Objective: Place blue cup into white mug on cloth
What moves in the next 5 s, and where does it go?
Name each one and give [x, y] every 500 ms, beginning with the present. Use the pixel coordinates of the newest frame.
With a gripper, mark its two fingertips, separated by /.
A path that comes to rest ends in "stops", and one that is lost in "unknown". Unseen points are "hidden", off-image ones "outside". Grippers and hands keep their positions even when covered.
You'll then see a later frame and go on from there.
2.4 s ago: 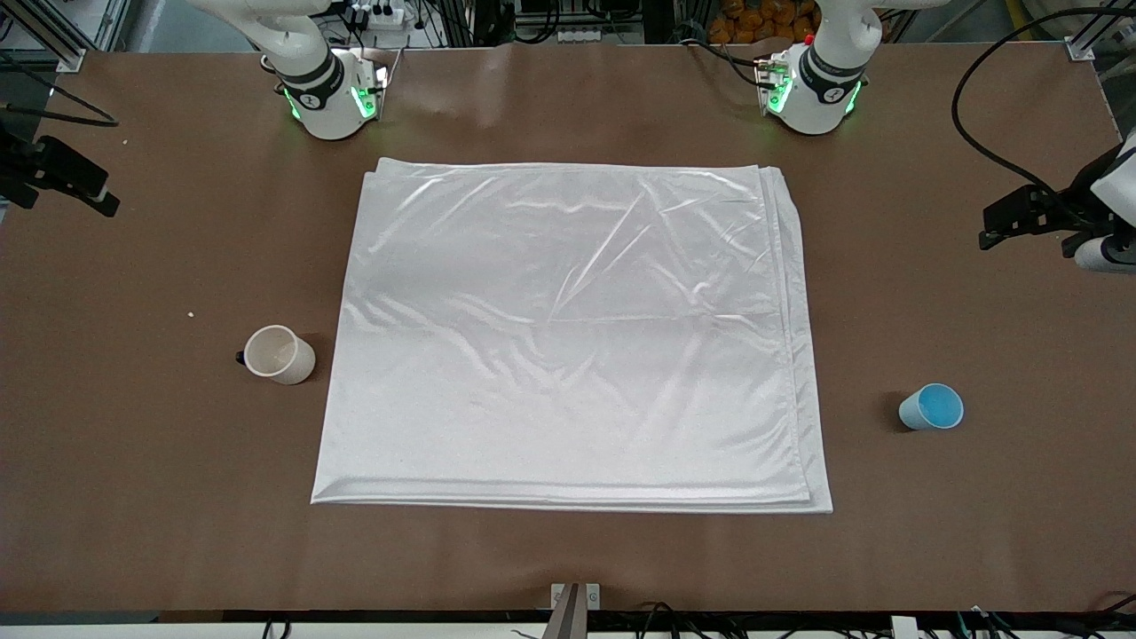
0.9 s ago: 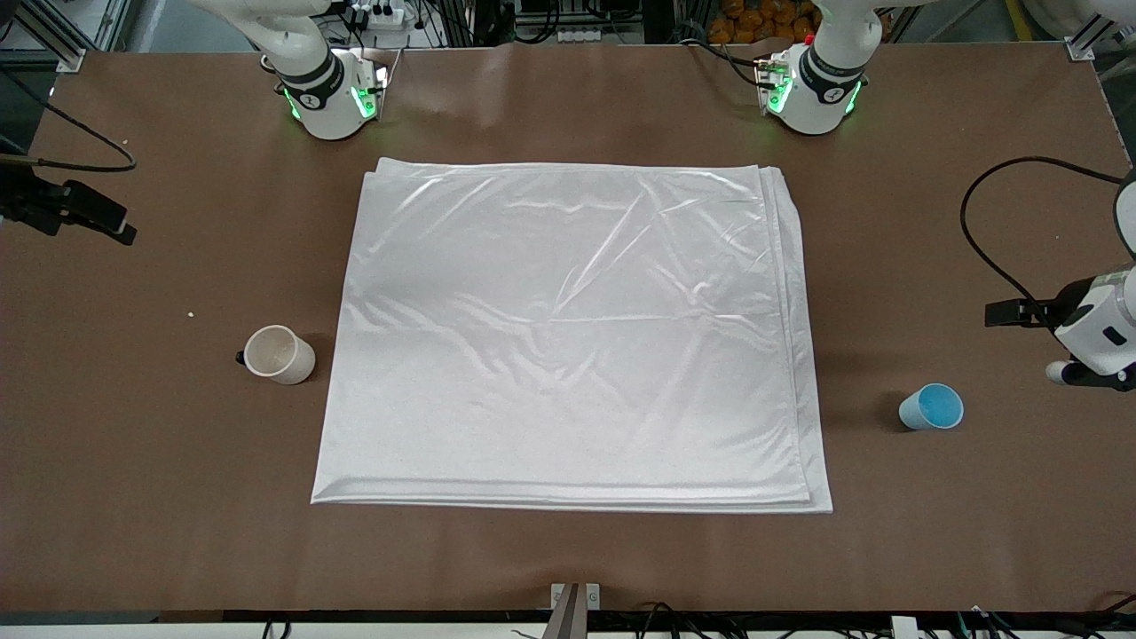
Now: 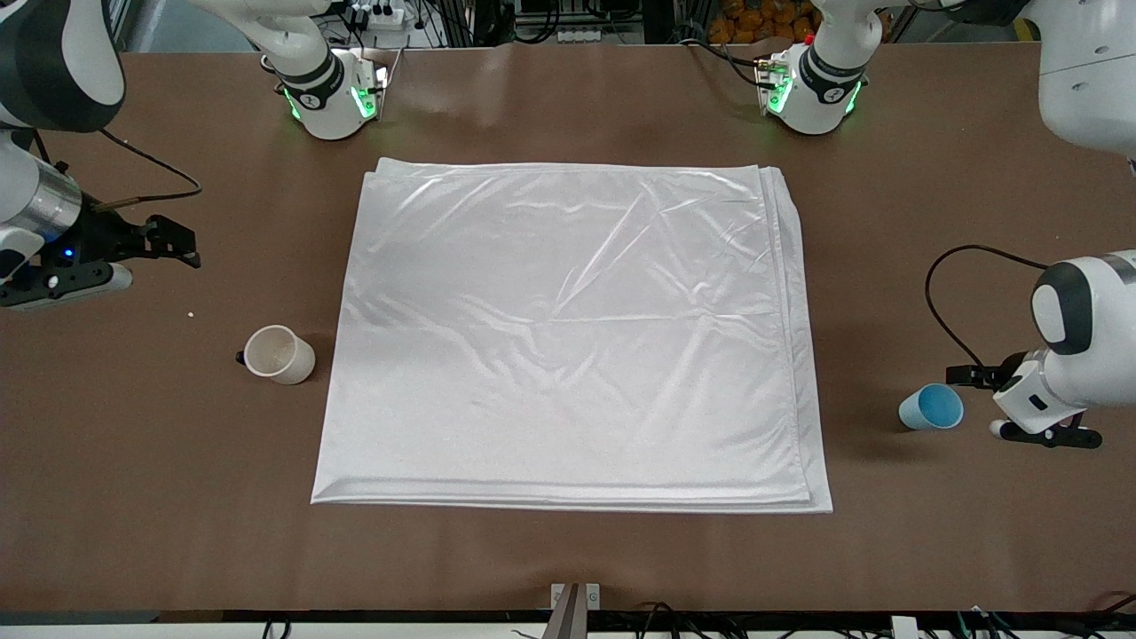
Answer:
white mug: [279, 355] [279, 355] [279, 355] [279, 355] [279, 355] [279, 355] [279, 355] [279, 355] [279, 355] [279, 355] [310, 354]
blue cup: [932, 408] [931, 408] [929, 408] [928, 408] [928, 408] [925, 404] [918, 394] [918, 385] [921, 380] [925, 375] [900, 375]
robot's left gripper: [953, 381]/[1009, 385] [941, 401]/[996, 406] [931, 409]/[958, 408] [939, 414]/[941, 414] [945, 419]/[947, 419] [938, 411]/[940, 410] [927, 397]/[929, 397] [927, 388]/[929, 388] [936, 380]/[938, 380] stops
robot's right gripper: [133, 277]/[195, 262] [160, 300]/[213, 266] [177, 313]/[219, 269] [194, 343]/[226, 296] [205, 366]/[225, 318] [222, 374]/[234, 326] [231, 380]/[241, 334] [233, 382]/[242, 337] [242, 379]/[248, 340] [245, 366]/[246, 357] [242, 377]/[244, 368]

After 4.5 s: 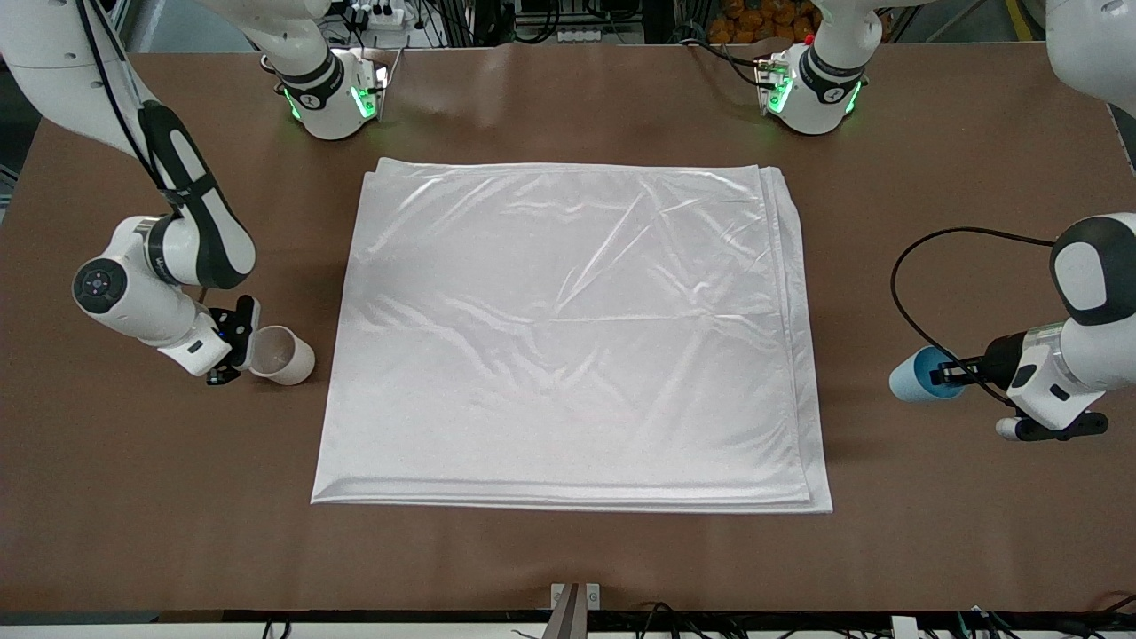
white mug: [279, 355] [310, 354] [342, 353] [409, 344] [474, 333] [532, 328] [545, 328] stops
blue cup: [925, 375] [900, 375] [875, 376] [821, 371] [767, 361] [722, 356] [684, 345] [646, 332] [611, 318] [578, 314] [559, 316]
robot's left gripper: [935, 379]/[937, 379] [933, 379]/[936, 379] [887, 379]/[889, 379] [825, 371]/[827, 371] [774, 362]/[777, 361] [732, 357]/[735, 356] [691, 348]/[693, 347] [659, 333]/[661, 332] [625, 321]/[628, 320] [590, 318]/[593, 317] [570, 316]/[573, 315]
robot's right gripper: [245, 366]/[246, 357] [242, 377]/[244, 368] [297, 369]/[298, 360] [376, 354]/[378, 344] [432, 346]/[434, 336] [494, 333]/[496, 324] [510, 333]/[512, 324] [514, 331]/[516, 320] [501, 336]/[509, 312] [407, 310]/[436, 274] [266, 274]/[315, 243]

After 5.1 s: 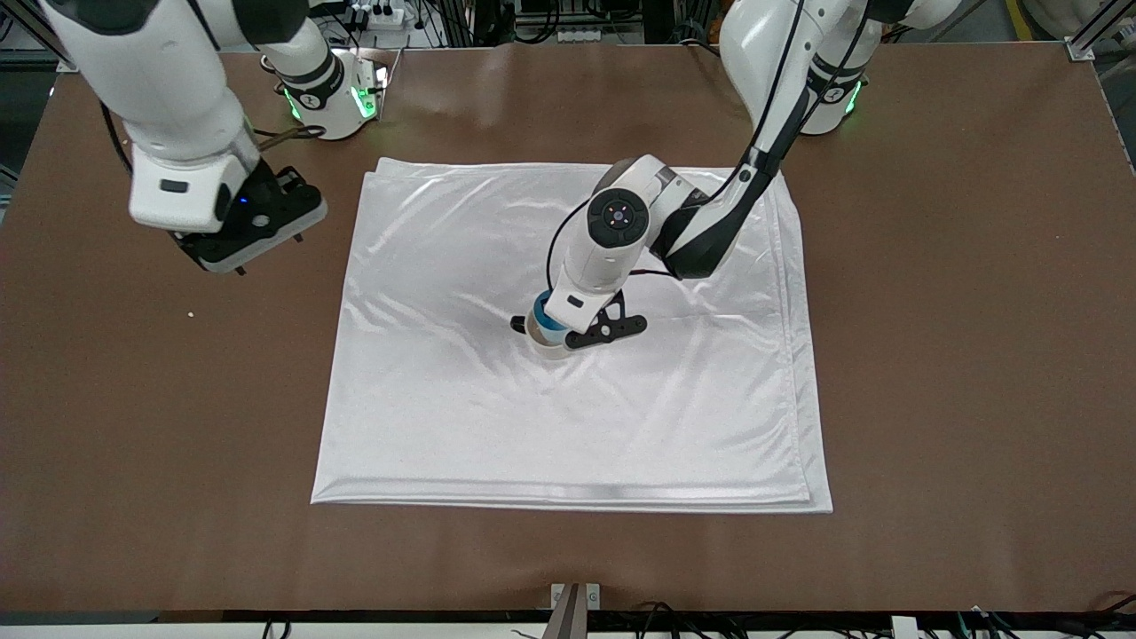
robot's left gripper: [571, 317]/[573, 316] [567, 317]/[569, 317] [553, 323]/[581, 316] [590, 367]/[640, 350] [754, 419]/[808, 404] [860, 396]/[919, 387] [928, 334]/[988, 327] [974, 256]/[1043, 253] [989, 240]/[1064, 238] stops
robot's right gripper: [241, 268]/[293, 238] [140, 262]/[214, 235] [96, 247]/[174, 241] [67, 244]/[144, 244] [58, 236]/[135, 238] [52, 231]/[126, 237] [50, 229]/[124, 238] [50, 229]/[123, 239] stops

